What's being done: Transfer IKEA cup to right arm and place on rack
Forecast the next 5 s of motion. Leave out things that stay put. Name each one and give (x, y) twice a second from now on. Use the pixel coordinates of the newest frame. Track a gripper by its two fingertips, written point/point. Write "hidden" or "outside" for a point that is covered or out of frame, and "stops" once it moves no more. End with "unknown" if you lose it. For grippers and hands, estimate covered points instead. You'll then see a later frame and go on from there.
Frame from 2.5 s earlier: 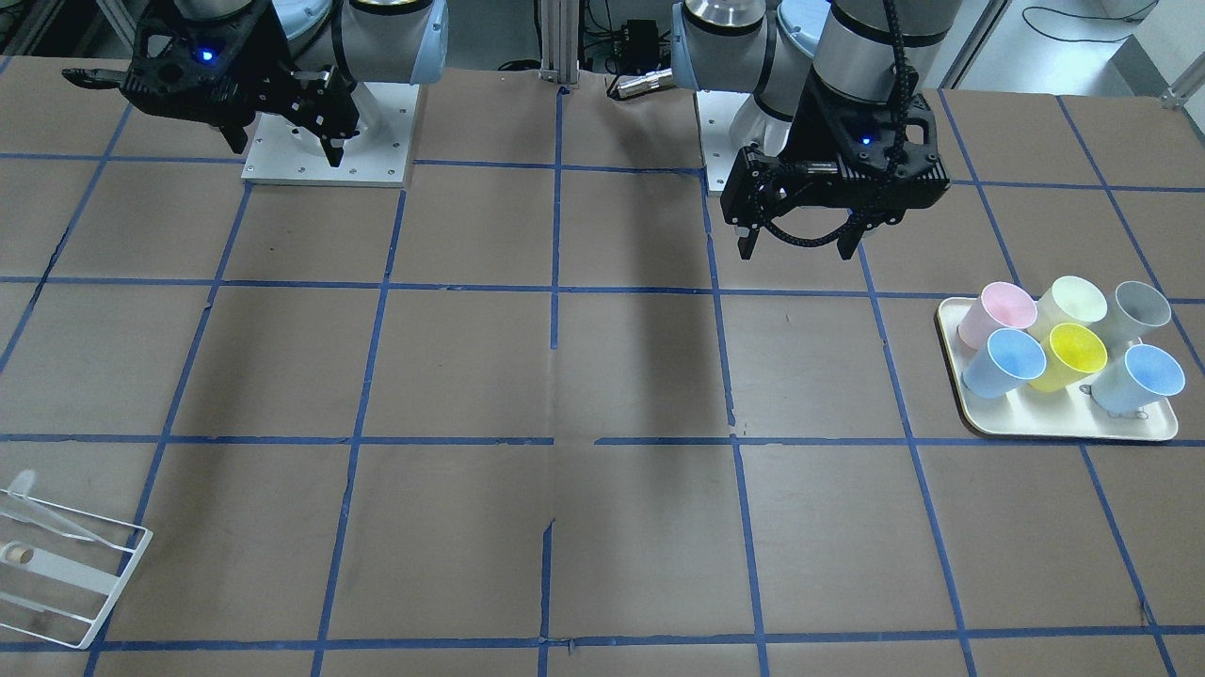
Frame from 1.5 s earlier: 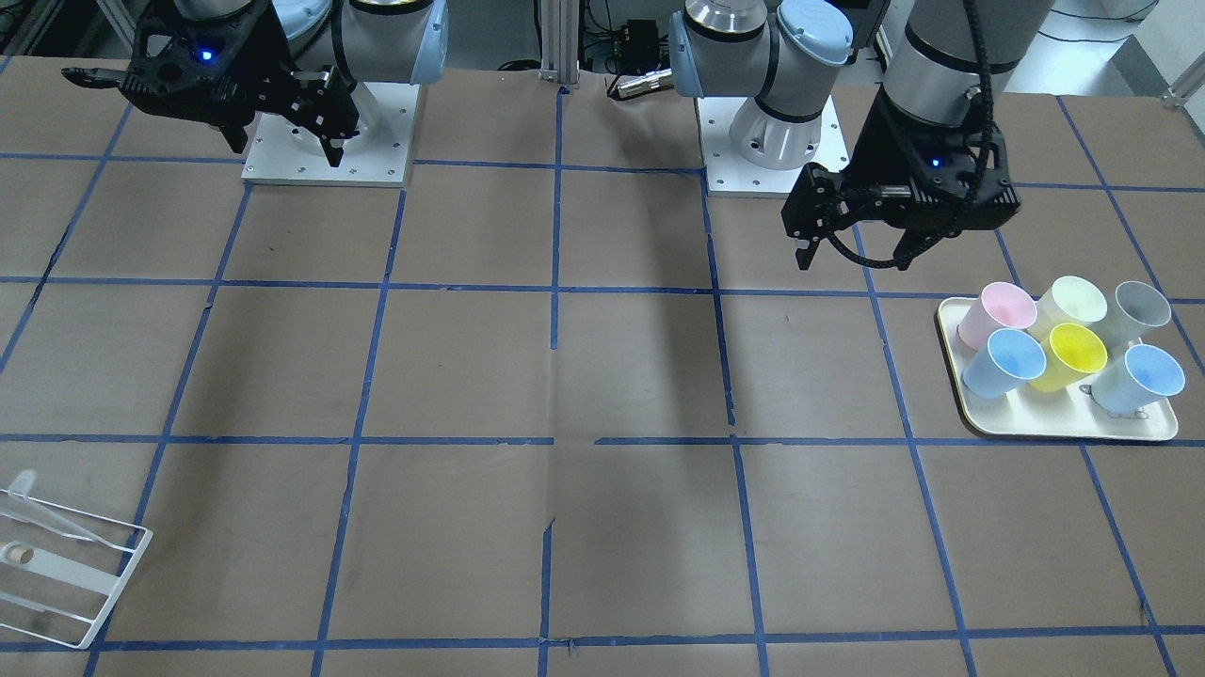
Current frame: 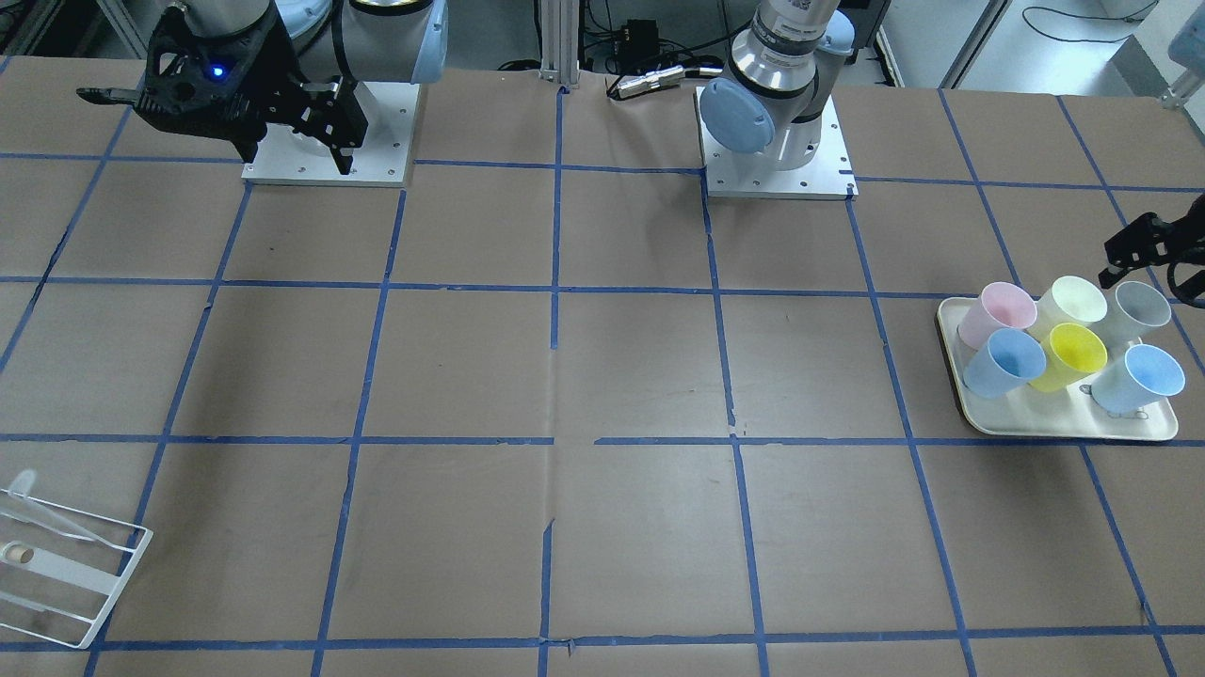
grey plastic cup: (1130, 314) (1130, 314) (1130, 314) (1130, 314) (1132, 310) (1138, 302) (1132, 292) (1048, 269) (964, 246) (869, 229) (744, 213)
robot's left gripper: (1176, 294)/(1103, 282) (1195, 304)/(1133, 296) (1197, 313)/(1138, 307) (1196, 318)/(1141, 312) (1168, 321)/(1142, 318) (1162, 318)/(1160, 318) (1177, 292)/(1175, 292) (1178, 263)/(1176, 262) (1060, 243)/(1058, 242) (900, 247)/(899, 245) (751, 250)/(750, 248)
robot's right gripper: (343, 171)/(258, 161) (346, 171)/(261, 161) (348, 167)/(264, 157) (349, 167)/(266, 157) (362, 168)/(280, 161) (394, 173)/(317, 175) (471, 159)/(408, 184) (505, 139)/(470, 185) (491, 149)/(484, 201) (492, 138)/(498, 194) (500, 159)/(512, 210)

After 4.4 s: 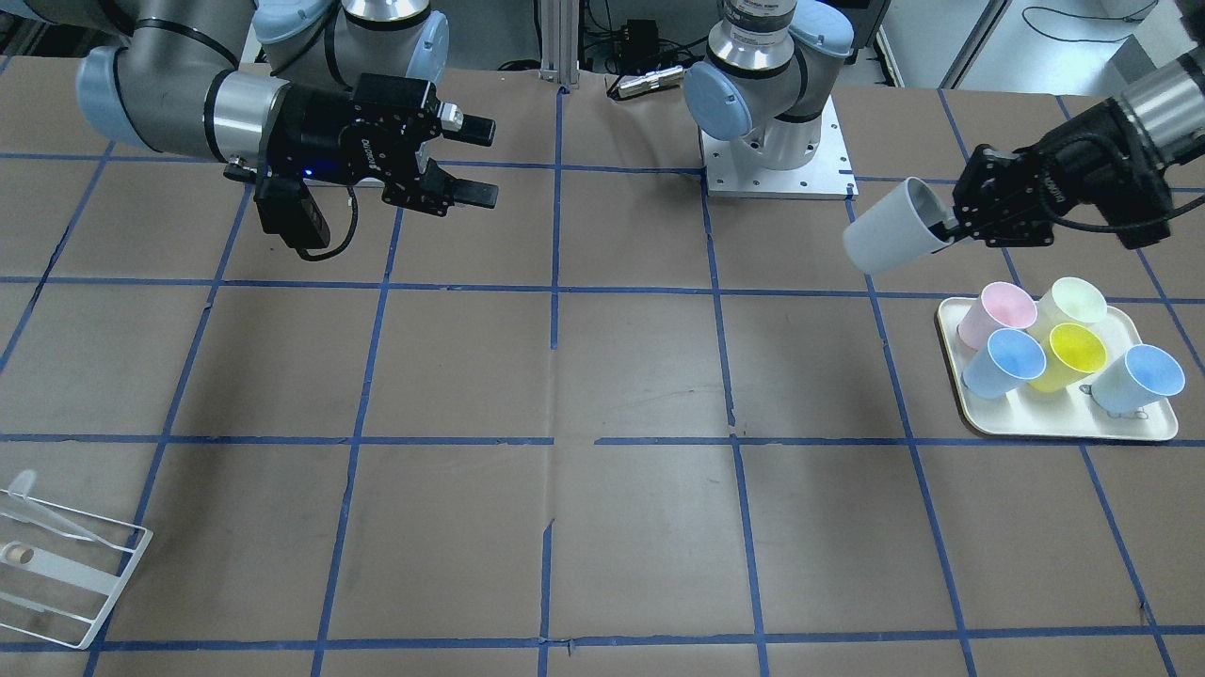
grey plastic cup: (896, 228) (765, 219) (652, 189) (571, 165) (557, 161) (551, 159) stops
robot's left gripper: (932, 246)/(930, 244) (775, 251)/(774, 250) (654, 225)/(654, 223) (592, 194)/(591, 192) (574, 190)/(573, 188) stops
robot's right gripper: (492, 140)/(495, 196) (498, 157)/(510, 208) (504, 172)/(515, 225) (508, 175)/(518, 228) (519, 159)/(530, 211) (526, 153)/(539, 201) (521, 160)/(536, 205) (507, 145)/(528, 193) (509, 142)/(527, 188) (513, 143)/(530, 184) (523, 141)/(535, 171)

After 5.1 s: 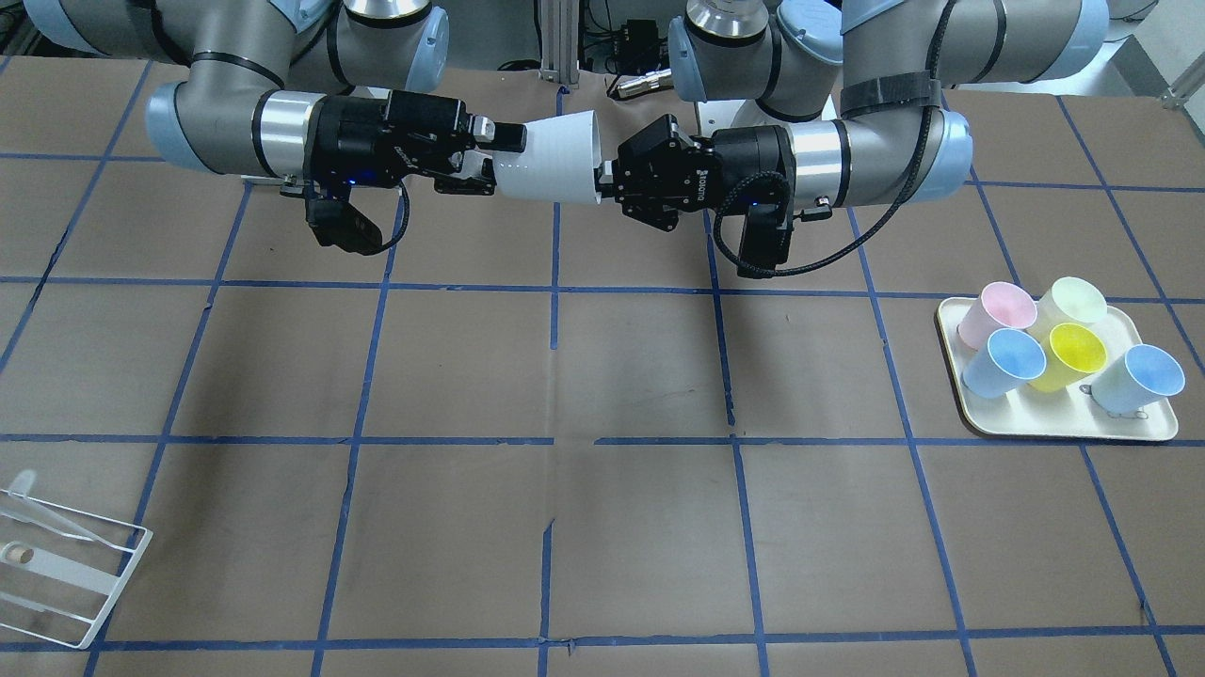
grey plastic cup: (548, 158) (548, 158) (531, 170) (509, 185) (420, 212) (309, 243) (199, 280) (92, 350) (49, 416) (34, 447) (27, 468)
robot's left gripper: (568, 187)/(568, 185) (570, 194)/(566, 176) (601, 206)/(591, 154) (675, 215)/(646, 174) (747, 235)/(686, 208) (792, 255)/(711, 241) (831, 262)/(743, 259) (823, 279)/(728, 276) (820, 286)/(723, 283) (822, 282)/(726, 280) (826, 278)/(730, 277)
robot's right gripper: (523, 140)/(536, 170) (522, 140)/(535, 168) (517, 141)/(531, 169) (480, 162)/(498, 188) (434, 214)/(436, 232) (352, 249)/(324, 253) (216, 259)/(158, 259) (120, 331)/(49, 329) (74, 395)/outside (50, 438)/outside (28, 449)/outside

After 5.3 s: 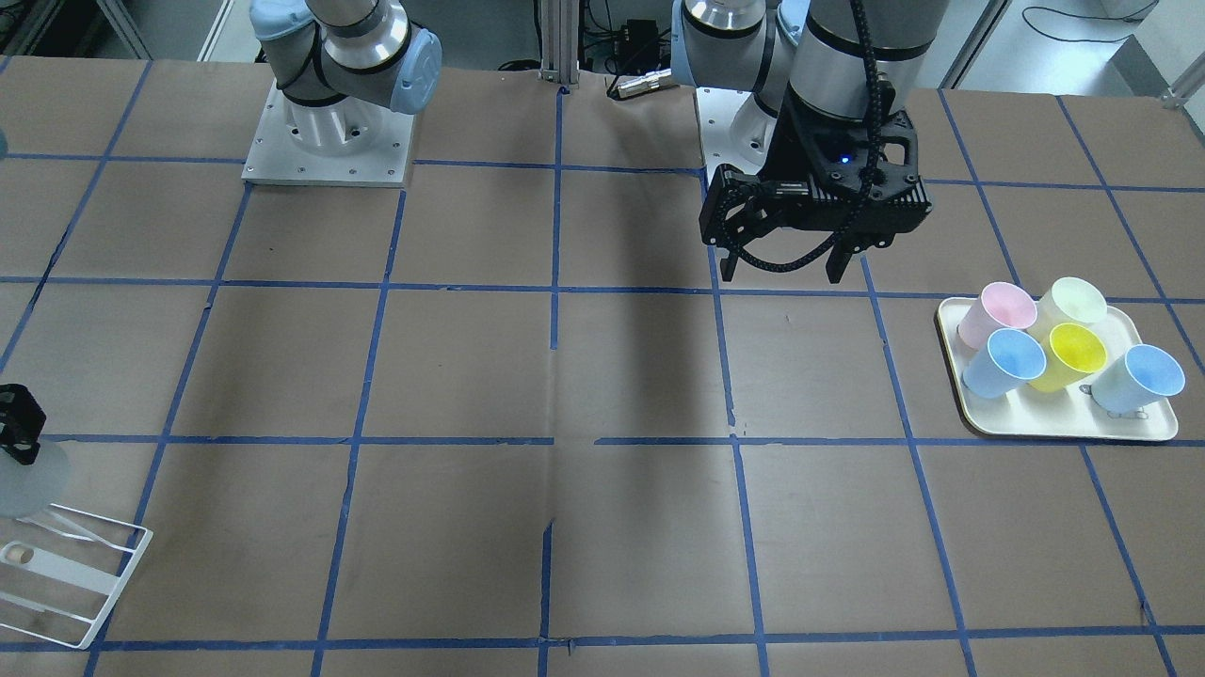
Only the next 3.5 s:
grey plastic cup: (23, 480) (33, 488) (43, 496) stops
robot's right gripper: (34, 456)/outside (46, 464)/outside (56, 474)/outside (66, 486)/outside (65, 457)/outside (151, 340)/(55, 340) (329, 258)/(236, 259) (373, 199)/(283, 201)

